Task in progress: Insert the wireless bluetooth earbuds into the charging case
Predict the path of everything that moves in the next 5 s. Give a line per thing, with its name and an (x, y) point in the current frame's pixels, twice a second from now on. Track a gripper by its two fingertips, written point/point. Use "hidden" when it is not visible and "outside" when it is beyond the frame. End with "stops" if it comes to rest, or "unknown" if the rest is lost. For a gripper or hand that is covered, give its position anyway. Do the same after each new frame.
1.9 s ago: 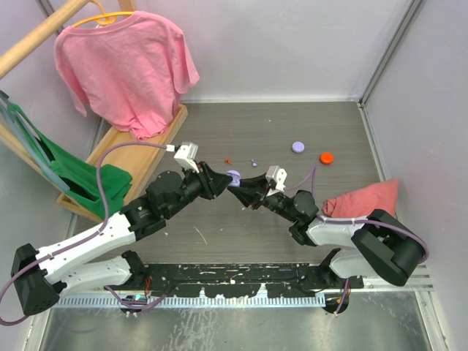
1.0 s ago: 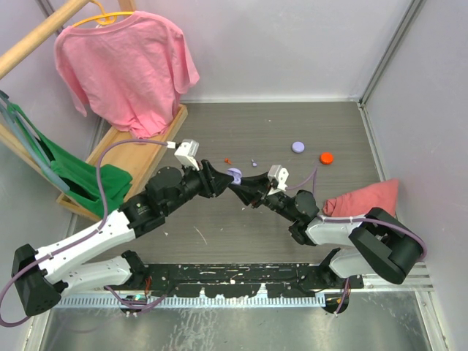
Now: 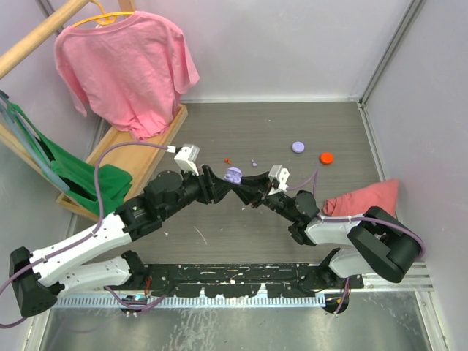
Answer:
purple charging case: (233, 175) (233, 175) (233, 175) (233, 175) (233, 175) (233, 175) (234, 175) (235, 177) (230, 183) (229, 188) (228, 191)
robot's left gripper: (222, 182)/(233, 184) (229, 183)/(239, 186) (233, 184)/(242, 187) (224, 182)/(235, 185) (228, 179)/(238, 182) (233, 181)/(241, 184) (238, 181)/(248, 185) (217, 170)/(229, 172) (227, 177)/(235, 177) (232, 178)/(239, 177) (229, 175)/(236, 177)
robot's right gripper: (229, 183)/(232, 177) (229, 183)/(232, 177) (229, 183)/(232, 177) (229, 183)/(232, 177) (229, 183)/(232, 177) (229, 183)/(232, 177) (229, 183)/(232, 177) (229, 184)/(232, 178) (226, 190)/(228, 184) (224, 191)/(226, 185) (225, 196)/(226, 190)

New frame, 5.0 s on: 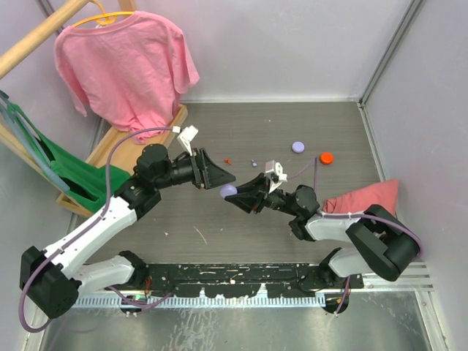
purple charging case: (228, 192) (245, 188) (277, 197) (290, 200) stops
purple charging case: (298, 147) (298, 147) (298, 147) (298, 147) (298, 147) hidden hidden (297, 147) (297, 148) (286, 153) (268, 161)
robot's left gripper: (228, 175)/(235, 177) (192, 180)/(212, 183) (172, 188)/(196, 189) (170, 185)/(194, 188) (169, 186)/(192, 188) (168, 188)/(192, 189) (165, 188)/(189, 188) (165, 189)/(189, 189) (165, 189)/(189, 189) (169, 189)/(192, 189) (180, 185)/(201, 185)
robot's right gripper: (226, 196)/(227, 190) (243, 192)/(246, 189) (273, 202)/(278, 202) (286, 204)/(291, 206) (287, 204)/(300, 208) (288, 175)/(308, 179) (293, 152)/(312, 157) (292, 140)/(309, 145) (291, 144)/(304, 147) (284, 157)/(296, 161) (265, 160)/(275, 165)

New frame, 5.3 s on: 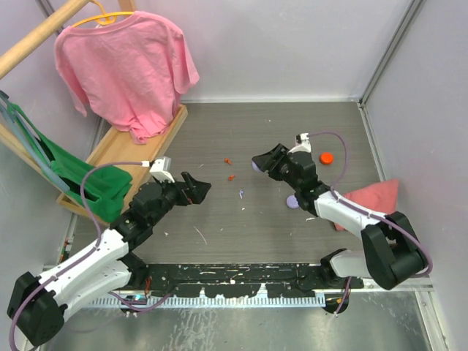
purple charging case: (258, 165) (246, 169) (239, 170) (237, 170) (236, 169) (228, 170) (223, 182) (228, 196) (231, 206) (233, 210) (232, 212)
robot's left gripper: (190, 184)/(210, 183) (212, 176)/(229, 179) (226, 173)/(238, 175) (233, 169)/(243, 171) (237, 169)/(241, 170) (227, 171)/(232, 173) (223, 184)/(227, 188) (227, 200)/(229, 205) (232, 206)/(234, 212) (231, 211)/(232, 216) (232, 212)/(233, 218)
robot's right gripper: (254, 159)/(263, 164) (240, 163)/(247, 168) (236, 163)/(243, 168) (234, 164)/(241, 170) (235, 164)/(242, 169) (237, 162)/(250, 162) (239, 182)/(251, 167) (238, 208)/(240, 191) (235, 213)/(235, 201) (236, 217)/(236, 205) (235, 217)/(234, 206)

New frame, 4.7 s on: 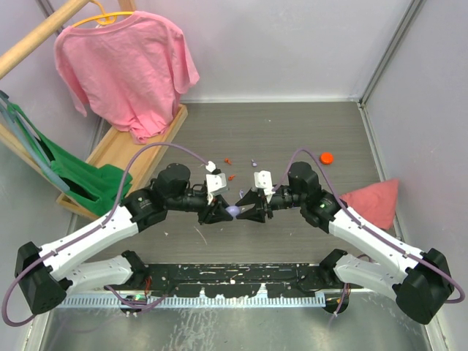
purple charging case: (233, 211) (232, 212) (229, 210) (227, 201) (227, 197) (227, 195) (227, 195) (227, 195) (227, 199) (225, 200) (222, 201)
robot's left gripper: (232, 212)/(233, 217) (232, 213)/(233, 218) (227, 204)/(231, 220) (216, 192)/(225, 214) (223, 190)/(230, 206) (227, 193)/(230, 202) (228, 194)/(229, 201) (229, 196)/(230, 202) (228, 202)/(229, 208) (225, 204)/(226, 210) (225, 210)/(226, 215)
robot's right gripper: (236, 217)/(235, 206) (233, 216)/(232, 207) (232, 213)/(232, 206) (229, 204)/(229, 197) (230, 201)/(230, 193) (230, 198)/(230, 191) (230, 198)/(230, 191) (230, 199)/(230, 192) (231, 203)/(231, 194) (231, 203)/(233, 191) (231, 191)/(235, 179)

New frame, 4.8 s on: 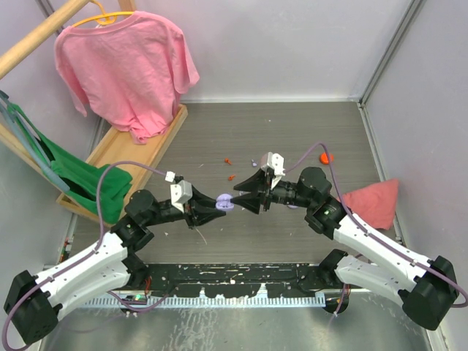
purple charging case: (224, 203) (219, 198) (214, 194) (208, 189) (205, 188) (204, 187) (203, 186) (200, 189) (203, 188) (208, 189) (213, 188)
purple earbud: (241, 194) (241, 194) (241, 194) (241, 194) (241, 195) (241, 197) (241, 199) (243, 202) hidden hidden (221, 183)
robot's left gripper: (225, 206)/(226, 212) (224, 207)/(225, 212) (214, 198)/(217, 202) (204, 191)/(208, 194) (203, 191)/(207, 194) (203, 191)/(207, 194) (202, 191)/(206, 194) (199, 193)/(203, 197) (201, 192)/(205, 195) (208, 192)/(212, 196) (213, 191)/(216, 195)
robot's right gripper: (231, 198)/(234, 187) (232, 189)/(238, 176) (237, 187)/(248, 179) (237, 186)/(246, 181) (238, 192)/(245, 189) (237, 195)/(243, 192) (238, 197)/(242, 194) (241, 198)/(244, 196) (236, 186)/(239, 184) (229, 181)/(232, 179) (222, 184)/(224, 181)

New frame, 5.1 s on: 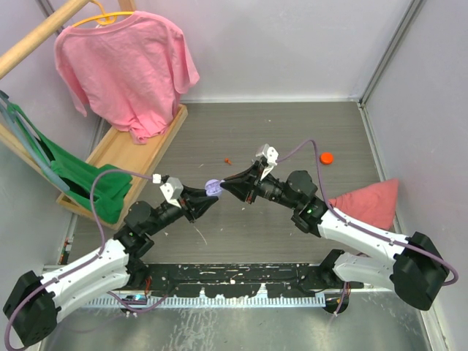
purple charging case: (214, 188) (215, 188) (215, 188) (216, 186) (215, 186) (211, 187) (204, 189) (198, 187) stops
purple earbud: (221, 183) (219, 185) (218, 186) (217, 188) (217, 189) (213, 190) (206, 192) (201, 190) stops
robot's left gripper: (214, 191)/(217, 196) (216, 192)/(219, 196) (217, 191)/(219, 196) (217, 189)/(219, 193) (217, 189)/(219, 193) (211, 191)/(214, 195) (202, 192)/(206, 195) (198, 191)/(202, 194) stops
robot's right gripper: (221, 183)/(223, 180) (219, 184)/(221, 181) (219, 185)/(220, 182) (220, 186)/(221, 183) (224, 190)/(229, 181) (232, 178)/(243, 168) (252, 173)/(263, 170) (251, 163)/(258, 162) (252, 162)/(255, 161) (244, 182)/(247, 181) (239, 208)/(244, 204)

